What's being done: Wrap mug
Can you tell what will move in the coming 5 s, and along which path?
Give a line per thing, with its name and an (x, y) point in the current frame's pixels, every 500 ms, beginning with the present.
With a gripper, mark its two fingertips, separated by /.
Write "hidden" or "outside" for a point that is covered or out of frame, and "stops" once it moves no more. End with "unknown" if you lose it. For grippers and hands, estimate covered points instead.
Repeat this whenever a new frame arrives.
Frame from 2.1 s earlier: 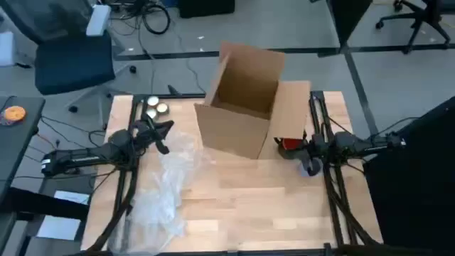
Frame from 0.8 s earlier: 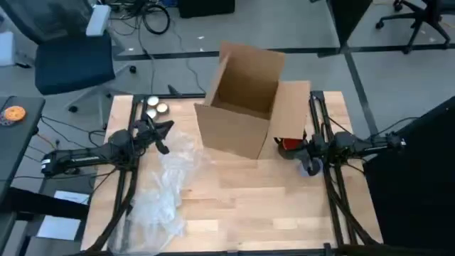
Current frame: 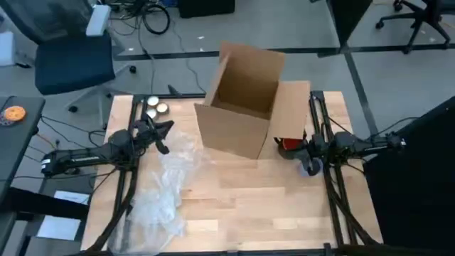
left gripper: (173, 121)/(174, 123) (173, 121)/(174, 123) (173, 121)/(174, 123) (173, 121)/(174, 123) (173, 121)/(174, 123) (166, 115)/(167, 117) (159, 110)/(161, 111) (154, 107)/(156, 108) (159, 108)/(161, 109) (163, 108)/(165, 109) (161, 105)/(163, 107)
right gripper: (283, 152)/(284, 150) (283, 152)/(284, 150) (283, 152)/(284, 150) (283, 152)/(284, 150) (283, 152)/(284, 150) (283, 152)/(284, 150) (283, 152)/(284, 150) (283, 152)/(284, 150) (288, 150)/(289, 148) (299, 143)/(300, 141) (309, 135)/(310, 133)

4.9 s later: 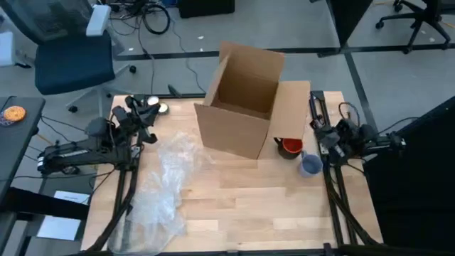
blue mug: (310, 165) (310, 165) hidden hidden (310, 165) (310, 165) hidden hidden hidden (273, 196) (274, 191)
left gripper: (159, 104)/(161, 106) (171, 109)/(173, 111) (188, 122)/(189, 124) (186, 126)/(187, 129) (185, 131)/(185, 133) (186, 133)/(186, 136) (188, 132)/(188, 134) (198, 159)/(198, 161) (193, 177)/(193, 179) (189, 191)/(188, 193) (190, 184)/(189, 189)
right gripper: (314, 132)/(315, 129) (291, 150)/(291, 148) (274, 182)/(274, 179) (287, 180)/(286, 177) (300, 178)/(298, 175) (306, 173)/(300, 165) (309, 170)/(301, 163) (305, 171)/(301, 167) (288, 186)/(285, 183) (275, 198)/(272, 195) (275, 194)/(273, 191)

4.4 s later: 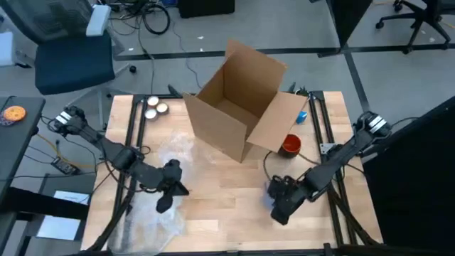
blue mug: (273, 197) (274, 192) (275, 187) (275, 183) (276, 182) (277, 181) (278, 180) (283, 179) (287, 178) stops
clear bubble wrap sheet: (170, 178) (170, 178) (171, 178) (171, 178) (172, 178) (172, 178) (174, 178) (180, 182) (183, 182) (187, 178) (193, 174)
clear bubble wrap sheet: (149, 223) (149, 223) (149, 223) (149, 223) (150, 223) (150, 223) (150, 224) (152, 225) (155, 227) stops
left gripper: (189, 192)/(188, 194) (190, 185)/(189, 190) (191, 178)/(189, 185) (192, 173)/(189, 181) (192, 174)/(190, 180) (192, 175)/(191, 180) (193, 177)/(193, 180) (200, 181)/(199, 183) (201, 178)/(201, 181) (196, 165)/(197, 167) (194, 154)/(195, 156)
right gripper: (275, 199)/(272, 196) (275, 195)/(273, 192) (276, 191)/(273, 188) (276, 188)/(273, 185) (276, 187)/(274, 184) (277, 187)/(274, 184) (278, 186)/(275, 183) (282, 185)/(279, 182) (285, 184)/(282, 181) stops

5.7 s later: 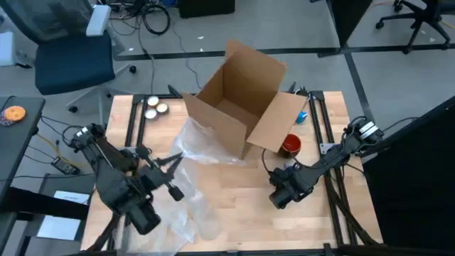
open cardboard box: (242, 102) (242, 102) (241, 102) (239, 101) (235, 100) (227, 100) stops
clear bubble wrap sheet: (201, 175) (198, 168) (199, 167) (197, 168) (195, 166) (199, 170) (198, 199) (203, 215) (200, 220) stops
left gripper: (182, 152)/(183, 156) (174, 144)/(176, 147) (173, 143)/(175, 146) (172, 142)/(174, 145) (169, 138)/(171, 141) (174, 146)/(176, 149) (187, 183)/(187, 186) (195, 211)/(193, 215) (194, 220)/(192, 223) (194, 224)/(192, 227) (200, 220)/(198, 223)
right gripper: (288, 181)/(285, 178) (289, 181)/(285, 178) (287, 181)/(282, 174) (284, 179)/(279, 170) (260, 167)/(263, 159) (239, 163)/(242, 154) (267, 149)/(269, 145) (272, 145)/(278, 139) (250, 144)/(254, 139) (261, 134)/(266, 130) (260, 136)/(265, 130)

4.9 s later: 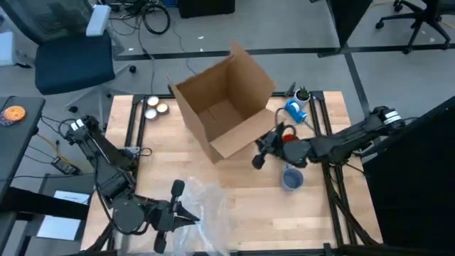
open cardboard box: (225, 102) (225, 102) (216, 103) (203, 104) stops
clear bubble wrap sheet: (200, 221) (200, 222) (205, 220) (212, 218) (220, 214) (232, 205) (236, 197) (239, 196) (240, 201) (244, 195) (255, 180)
left gripper: (200, 220)/(198, 223) (199, 221)/(197, 224) (205, 215)/(203, 218) (211, 208)/(209, 211) (217, 196)/(215, 200) (220, 180)/(219, 184) (219, 176)/(218, 180) (220, 177)/(219, 184) (222, 181)/(220, 192) (211, 189)/(211, 204) (191, 191)/(191, 206)
right gripper: (255, 140)/(260, 133) (282, 121)/(284, 117) (263, 121)/(265, 118) (246, 138)/(248, 135) (255, 165)/(256, 162) (256, 202)/(255, 195) (255, 197)/(252, 181) (253, 191)/(250, 176) (249, 184)/(248, 176) (246, 168)/(246, 166) (250, 163)/(251, 160)

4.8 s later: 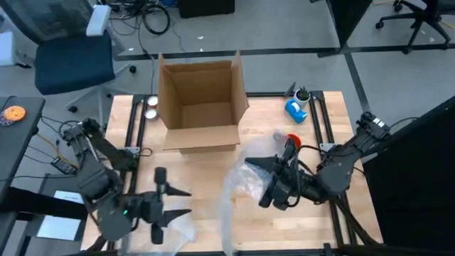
clear bubble wrap sheet: (250, 181) (263, 177) (272, 173) (283, 168) (309, 162) (280, 182) (251, 201) (235, 211) (239, 206) stops
left gripper: (192, 195)/(192, 210) (189, 186)/(191, 200) (187, 179)/(190, 192) (188, 176)/(192, 188) (188, 173)/(193, 186) (185, 179)/(188, 193) (182, 186)/(184, 200) (187, 189)/(188, 203) (204, 189)/(206, 202) (208, 185)/(211, 196) (204, 179)/(208, 188)
right gripper: (245, 161)/(245, 159) (258, 166)/(258, 163) (269, 165)/(270, 162) (287, 151)/(287, 149) (321, 135)/(321, 132) (275, 154)/(274, 151) (228, 173)/(228, 170) (206, 183)/(206, 177) (220, 177)/(220, 167) (233, 202)/(230, 190) (238, 204)/(231, 191)

